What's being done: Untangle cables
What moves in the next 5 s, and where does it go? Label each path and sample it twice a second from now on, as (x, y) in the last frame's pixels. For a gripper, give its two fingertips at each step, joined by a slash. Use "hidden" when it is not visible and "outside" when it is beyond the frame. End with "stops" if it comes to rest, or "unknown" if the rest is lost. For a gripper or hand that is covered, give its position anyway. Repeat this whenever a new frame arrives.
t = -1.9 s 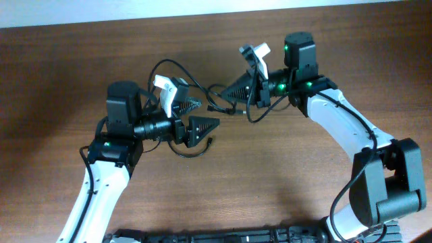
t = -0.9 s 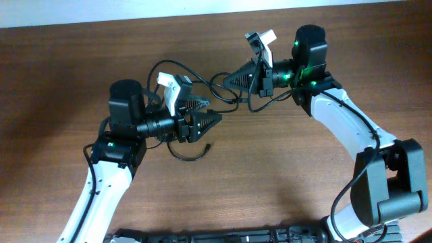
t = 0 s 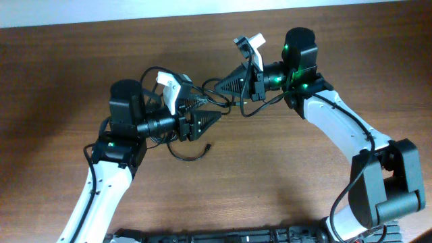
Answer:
black USB cable: (189, 102) (189, 101) (188, 105) (189, 95) (187, 98) (186, 101) (188, 103) (188, 103) (189, 106) (179, 80) (188, 92)
thin black cable: (180, 130) (180, 130) (180, 131) (188, 125) (186, 118) (184, 114) (182, 115) (182, 115) (184, 119) (181, 88) (191, 105)
black USB cable: (200, 96) (201, 94) (200, 97) (201, 86) (204, 87) (209, 88) (215, 88) (215, 88) (214, 90) (205, 76) (200, 95)
robot's left gripper: (208, 99)/(221, 114) (206, 95)/(221, 111) (213, 101)/(213, 101) (203, 81)/(203, 81) (190, 73)/(190, 73) (186, 104)/(194, 103) (161, 110)/(186, 130) (169, 115)/(188, 133) (180, 125)/(185, 130) (177, 93)/(177, 94) (186, 79)/(186, 79)
robot's right gripper: (216, 89)/(216, 89) (217, 86)/(217, 86) (215, 88)/(214, 88) (227, 85)/(227, 85) (234, 84)/(234, 84) (254, 76)/(260, 76) (273, 88)/(289, 94) (275, 91)/(288, 95) (278, 93)/(285, 96) (268, 99)/(272, 98) (237, 103)/(243, 96)

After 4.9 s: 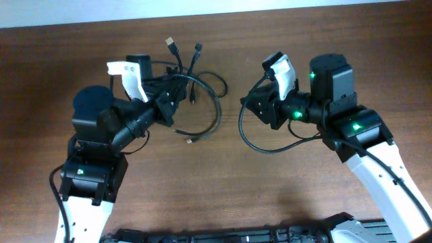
black USB cable: (188, 91) (190, 94) (203, 86) (221, 84) (227, 80) (181, 80) (202, 92) (220, 99) (231, 104) (230, 110) (225, 117)
thin black cable: (190, 105) (194, 106) (204, 99) (217, 102) (222, 100) (190, 95) (201, 103) (213, 111) (221, 119) (217, 130) (211, 137)
black USB cable: (199, 95) (203, 97) (213, 102) (225, 106) (231, 106) (207, 100) (216, 101) (225, 107) (232, 113) (231, 118) (227, 123)
robot's left gripper: (184, 79)/(184, 79) (186, 81)/(186, 81) (202, 88)/(202, 88) (229, 118)/(230, 118) (225, 101)/(225, 102) (170, 68)/(170, 68) (198, 72)/(198, 72) (244, 77)/(244, 77) (196, 66)/(221, 88) (206, 82)/(217, 120) (211, 89)/(217, 116)
robot's right gripper: (242, 101)/(248, 94) (226, 121)/(238, 91) (224, 96)/(224, 96) (248, 74)/(265, 61) (253, 81)/(284, 58) (243, 98)/(266, 69) (238, 115)/(250, 80) (238, 105)/(239, 100) (238, 108)/(238, 108) (235, 122)/(235, 122) (226, 135)/(226, 135)

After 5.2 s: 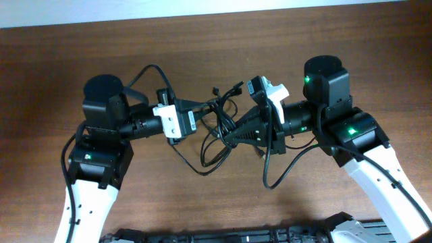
black USB cable: (223, 120) (224, 122) (220, 120) (219, 117) (205, 96) (217, 95) (215, 89) (217, 83) (203, 85) (210, 86) (219, 89)
thin black cable: (209, 139) (210, 140) (207, 139) (203, 138) (205, 130) (215, 128) (216, 125) (222, 122) (214, 115) (214, 114) (218, 117)
black USB cable: (226, 126) (226, 126) (224, 125) (224, 124) (223, 113) (221, 111) (219, 108) (219, 105) (212, 103) (215, 104) (219, 106)
robot's left gripper: (215, 105)/(215, 107) (216, 103)/(219, 126) (217, 97)/(221, 117) (217, 106)/(217, 106) (191, 84)/(191, 84) (206, 90)/(206, 90) (192, 86)/(192, 86) (192, 88)/(192, 88) (190, 88)/(190, 88) (191, 81)/(191, 81) (215, 86)/(215, 86)
robot's right gripper: (226, 135)/(226, 135) (224, 138)/(224, 138) (222, 134)/(222, 133) (220, 131)/(220, 131) (222, 111)/(237, 87) (228, 90)/(228, 89) (235, 86)/(235, 85) (247, 80)/(247, 80) (251, 79)/(253, 79) (242, 93)/(255, 73) (244, 86)/(244, 86)

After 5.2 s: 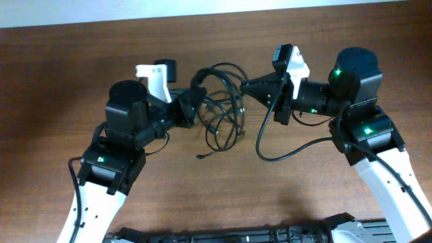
black USB cable: (219, 91) (207, 76) (212, 73) (233, 74) (234, 57) (244, 55) (263, 87) (253, 117) (253, 118) (253, 118) (255, 107)
thin black cable: (219, 118) (214, 108) (215, 102) (224, 113) (227, 113) (239, 106) (253, 107) (243, 122) (243, 124) (243, 124) (242, 117)
black USB cable: (219, 107) (212, 93) (214, 90) (228, 99) (230, 100) (239, 101) (251, 116) (243, 134) (244, 134) (244, 134) (240, 131)
robot's left gripper: (205, 90)/(205, 90) (181, 86)/(181, 86) (193, 65)/(193, 65) (222, 80)/(222, 80) (220, 58)/(220, 58) (164, 44)/(175, 44) (139, 108)/(177, 104) stops
robot's right gripper: (242, 86)/(242, 85) (244, 84)/(263, 66) (238, 108)/(252, 74) (238, 107)/(242, 84) (232, 125)/(229, 112) (225, 100)/(225, 100) (279, 60)/(279, 60) (278, 75)/(287, 70) (276, 122)/(293, 115) (278, 128)/(293, 120) (271, 119)/(271, 119)

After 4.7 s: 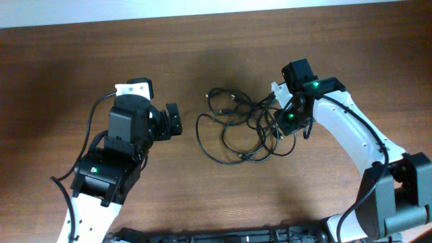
black USB cable: (253, 117) (257, 101) (260, 57) (330, 49) (395, 53) (405, 83) (415, 136) (408, 159) stops
thin black cable: (243, 123) (242, 113) (240, 98) (223, 108) (210, 116) stops
robot's right gripper: (287, 125)/(287, 125) (272, 83)/(272, 83) (295, 15)/(295, 15) (355, 7)/(355, 7) outside outside outside outside (328, 72)/(354, 80) (246, 116)/(268, 107) (211, 144)/(232, 128)

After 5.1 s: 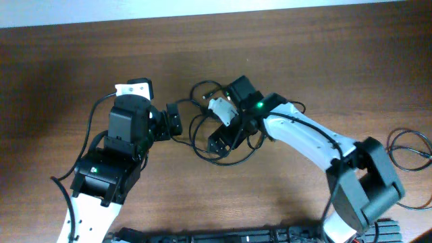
thin black cable: (210, 116) (210, 116) (211, 116) (245, 98) (316, 64) (366, 67) (390, 96) (368, 135) stops
robot's right gripper: (209, 150)/(227, 131) (203, 163)/(210, 146) (205, 154)/(205, 153) (223, 93)/(223, 93) outside outside (416, 46)/outside (387, 51)/(421, 62) (350, 72)/(377, 84) (282, 112)/(306, 117) (257, 119)/(282, 120)

